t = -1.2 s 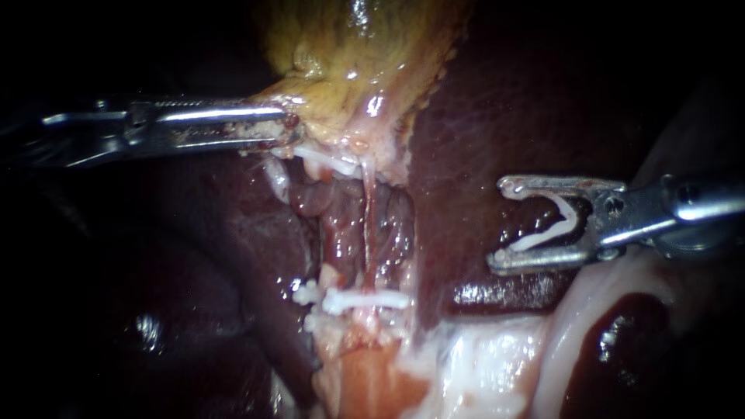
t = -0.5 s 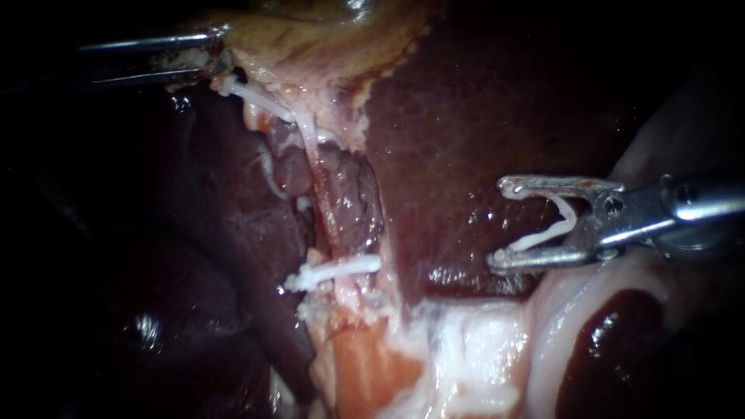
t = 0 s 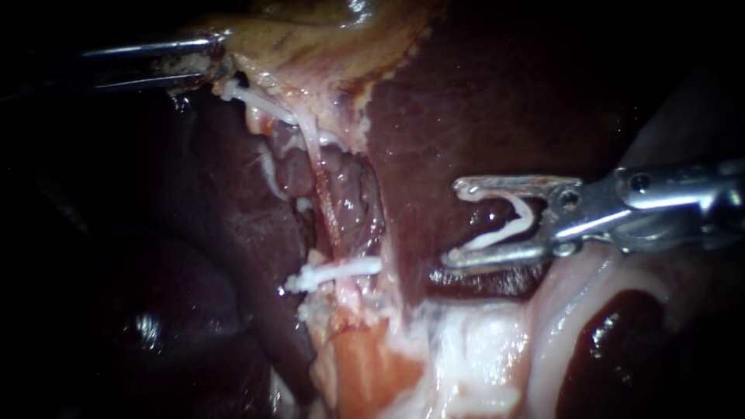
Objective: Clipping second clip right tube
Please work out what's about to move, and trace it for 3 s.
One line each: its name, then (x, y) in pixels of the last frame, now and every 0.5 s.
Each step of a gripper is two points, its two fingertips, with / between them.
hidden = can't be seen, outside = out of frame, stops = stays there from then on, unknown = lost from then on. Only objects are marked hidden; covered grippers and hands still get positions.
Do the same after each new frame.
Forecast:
white surgical clip: (497, 220) (444, 238) (390, 256) (336, 275) (331, 281) (326, 287) (322, 291)
yellow gallbladder: (329, 36) (332, 39) (334, 42) (336, 44) (338, 46) stops
left gripper: (228, 49)/(225, 72) (232, 51)/(229, 74) (235, 53)/(233, 77) (239, 55)/(237, 79) stops
right gripper: (455, 186)/(443, 261) (402, 210)/(393, 280) (348, 234)/(343, 300) (294, 258)/(292, 319) (289, 272)/(288, 317) (283, 285)/(283, 314) (279, 293)/(281, 313)

